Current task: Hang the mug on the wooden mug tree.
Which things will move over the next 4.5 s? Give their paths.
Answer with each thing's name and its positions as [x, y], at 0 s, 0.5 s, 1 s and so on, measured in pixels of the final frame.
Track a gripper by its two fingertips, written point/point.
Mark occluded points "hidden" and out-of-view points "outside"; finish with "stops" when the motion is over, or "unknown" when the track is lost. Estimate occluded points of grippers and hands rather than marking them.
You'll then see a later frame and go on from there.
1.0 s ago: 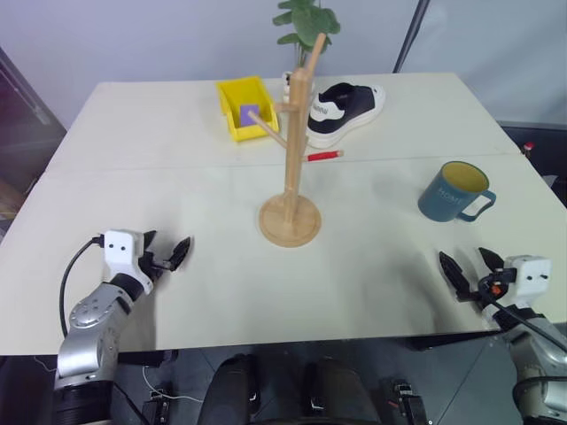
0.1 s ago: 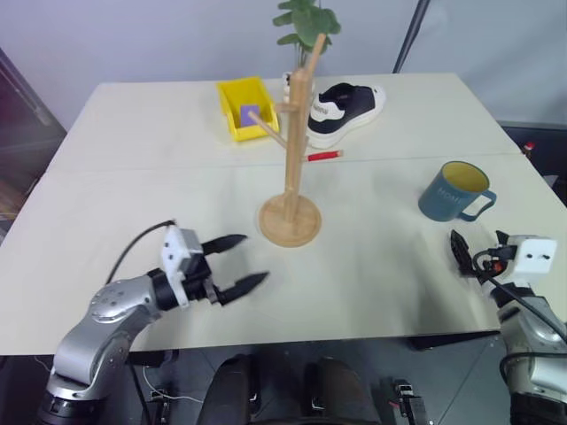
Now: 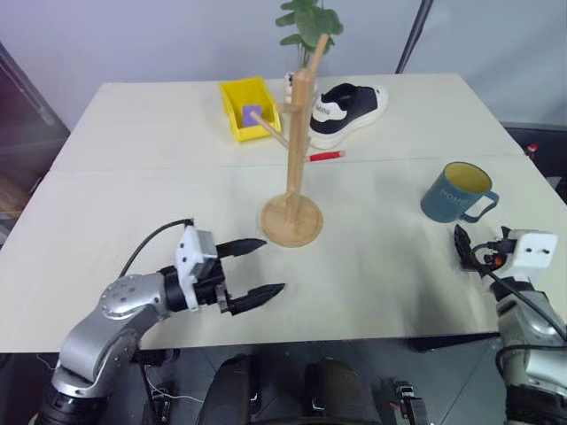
teal mug with yellow interior: [455, 192] [455, 192] [455, 192] [453, 191] [444, 197] [346, 197] [336, 190] [325, 187] [321, 188] [317, 190]
left gripper: [267, 243]/[285, 284] [289, 236]/[308, 284] [293, 239]/[311, 288] [294, 238]/[313, 287] [292, 236]/[312, 283] [252, 220]/[273, 258] [245, 206]/[268, 243] [236, 197]/[261, 233] [214, 201]/[242, 226] [192, 205]/[224, 220]
right gripper: [456, 224]/[501, 226] [465, 218]/[507, 222] [467, 213]/[499, 216] [467, 206]/[484, 206] [466, 204]/[474, 202] [366, 172]/[371, 165] [353, 163]/[357, 156] [345, 160]/[350, 153] [364, 171]/[378, 161] [382, 182]/[405, 169]

